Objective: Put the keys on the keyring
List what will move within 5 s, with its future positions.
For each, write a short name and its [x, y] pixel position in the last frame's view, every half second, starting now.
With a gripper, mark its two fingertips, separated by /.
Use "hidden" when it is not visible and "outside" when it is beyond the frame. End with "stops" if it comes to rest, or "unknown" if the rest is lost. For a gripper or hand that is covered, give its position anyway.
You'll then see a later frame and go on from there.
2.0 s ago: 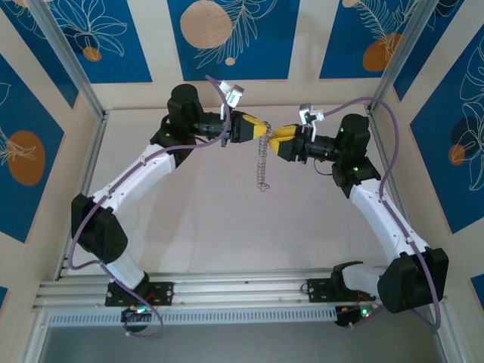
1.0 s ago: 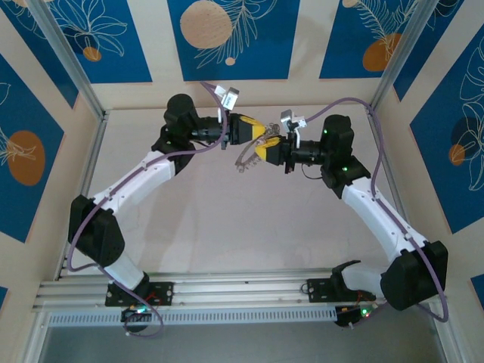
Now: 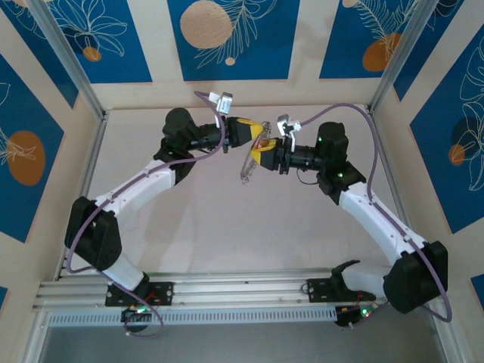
large metal keyring with small rings: [255, 152] [255, 153] [256, 153] [257, 154] [258, 155] [259, 155] [260, 155] [258, 156] [264, 155] [265, 154] [261, 156]
robot's left gripper: [262, 128]/[262, 128] [258, 126]/[258, 126] [258, 126]/[258, 126] [259, 126]/[259, 126] [261, 128]/[261, 128] [261, 128]/[261, 128] [261, 128]/[261, 128] [262, 128]/[262, 129] [254, 118]/[257, 129] [253, 120]/[255, 129] [257, 126]/[258, 133]
robot's right gripper: [252, 153]/[253, 149] [268, 161]/[272, 155] [272, 127]/[276, 124] [271, 121]/[273, 120] [266, 123]/[268, 122] [265, 124]/[266, 123] [264, 128]/[265, 127] [265, 128]/[265, 128] [271, 124]/[271, 124] [267, 126]/[268, 126] [265, 129]/[265, 129]

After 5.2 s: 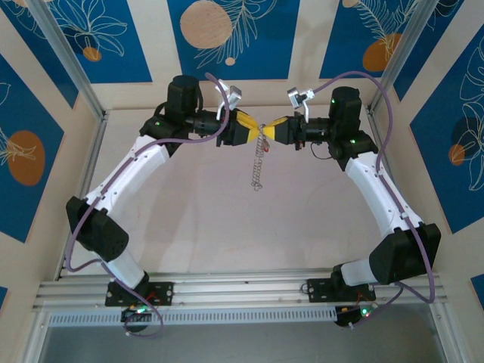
large metal keyring with small rings: [259, 157] [262, 159] [259, 157] [263, 154] [262, 153] [262, 147] [258, 147] stops
key with red tag: [266, 145] [265, 147] [265, 146] [267, 142] [268, 136] [268, 132] [265, 132] stops
robot's left gripper: [257, 126]/[258, 133] [258, 128]/[259, 132] [260, 131]/[260, 131] [263, 127]/[263, 127] [262, 120]/[262, 120] [262, 120]/[262, 120] [262, 120]/[262, 120] [259, 122]/[259, 122] stops
robot's right gripper: [263, 130]/[263, 130] [262, 131]/[262, 131] [262, 131]/[262, 130] [274, 131]/[275, 126] [273, 143]/[275, 136] [262, 140]/[265, 133] [261, 136]/[261, 136] [253, 140]/[253, 140] [257, 140]/[257, 140] [251, 141]/[251, 141] [261, 140]/[263, 138]

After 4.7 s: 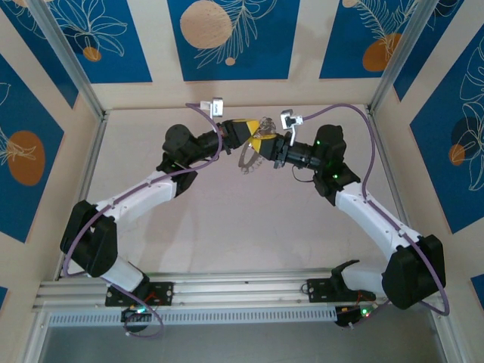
large metal keyring with small rings: [256, 146] [257, 146] [258, 145] [259, 145] [258, 146] [258, 147] [259, 147] [256, 149] [260, 149] [263, 150] [267, 150]
key with red tag: [261, 134] [263, 135] [266, 136] [268, 137] [268, 138] [267, 139] [266, 139] [265, 139] [265, 138] [268, 140] [273, 139]
robot's left gripper: [258, 123]/[258, 123] [260, 124]/[260, 124] [259, 121]/[259, 121] [259, 120]/[259, 120] [259, 120]/[259, 120] [259, 120]/[259, 120] [259, 120]/[259, 120] [259, 120]/[259, 120] [259, 120]/[259, 120] [259, 120]/[260, 122] [251, 109]/[253, 117]
robot's right gripper: [253, 140]/[253, 140] [269, 140]/[272, 137] [275, 127]/[278, 125] [271, 120]/[274, 118] [274, 118]/[276, 116] [267, 121]/[270, 119] [265, 119]/[266, 118] [263, 119]/[264, 119] [262, 120]/[262, 120] [270, 121]/[270, 121] [271, 122]/[271, 122]

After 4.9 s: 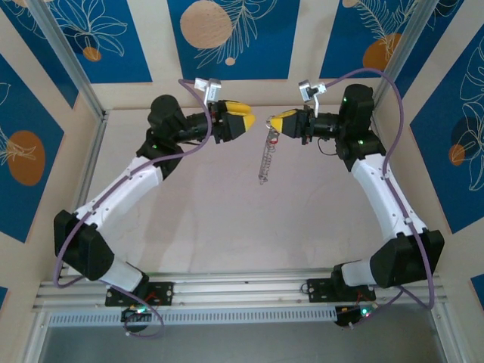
large metal keyring with small rings: [268, 150] [265, 148] [263, 149] [261, 149] [259, 150] [261, 148] [263, 145] [259, 145] [252, 146] [253, 143] [247, 141]
key with red tag: [274, 139] [270, 139] [268, 139] [267, 140] [265, 140] [265, 136] [265, 133] [264, 128] [261, 127] [257, 128] [253, 130]
robot's left gripper: [250, 109]/[254, 117] [256, 122]/[258, 128] [258, 124]/[259, 130] [259, 124]/[260, 128] [261, 125]/[261, 125] [262, 121]/[262, 121] [261, 116]/[261, 116] stops
robot's right gripper: [272, 121]/[272, 121] [267, 123]/[267, 123] [262, 127]/[262, 127] [261, 128]/[261, 127] [261, 126]/[261, 126] [270, 125]/[270, 121] [274, 130]/[276, 126] [263, 132]/[265, 127] [258, 131]/[258, 131] [250, 135]/[250, 135] [246, 137]/[247, 137]

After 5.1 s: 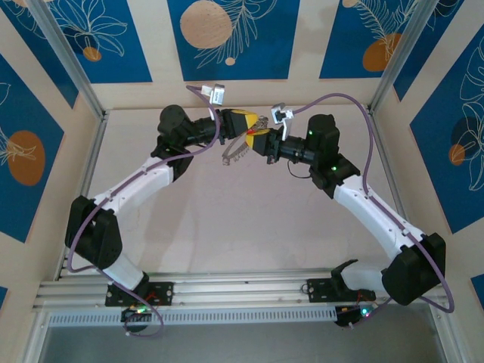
large metal keyring with small rings: [244, 141] [247, 144] [251, 149] [256, 152] [261, 150] [261, 148] [261, 146] [259, 147] [255, 151] [253, 151] [253, 147]
key with red tag: [252, 130] [257, 134] [261, 136] [262, 136] [261, 135] [262, 135] [263, 136] [262, 137] stops
robot's left gripper: [257, 117]/[257, 117] [258, 118]/[258, 118] [258, 118]/[258, 118] [258, 118]/[258, 118] [259, 118]/[259, 118] [256, 119]/[258, 123] [248, 120]/[252, 133] [246, 126]/[248, 136] [251, 124]/[252, 132] [253, 122]/[253, 128] [255, 123]/[255, 123]
robot's right gripper: [246, 137]/[246, 137] [258, 141]/[263, 135] [271, 129]/[275, 125] [265, 128]/[268, 124] [258, 123]/[258, 122] [264, 124]/[264, 124] [265, 119]/[265, 119] [260, 122]/[260, 122] [256, 125]/[256, 124] stops

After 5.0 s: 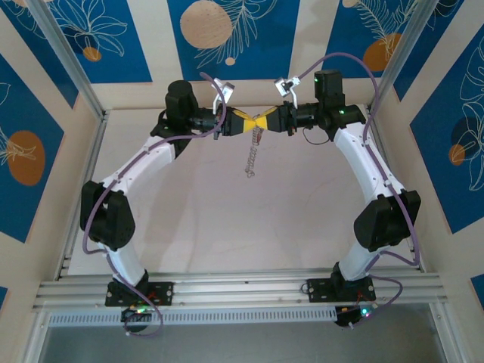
large metal keyring with small rings: [253, 147] [253, 145] [253, 144] [253, 144] [253, 144] [253, 144] [249, 144] [251, 142] [250, 143] [244, 142] [245, 139]
robot's right gripper: [255, 122]/[255, 122] [257, 121]/[257, 120] [259, 120]/[259, 119] [259, 118]/[259, 118] [258, 119]/[258, 119] [258, 119]/[258, 117] [275, 131]/[280, 128] [261, 141]/[269, 137] [252, 135]/[260, 129] [249, 131]/[249, 131] [246, 137]/[247, 137]

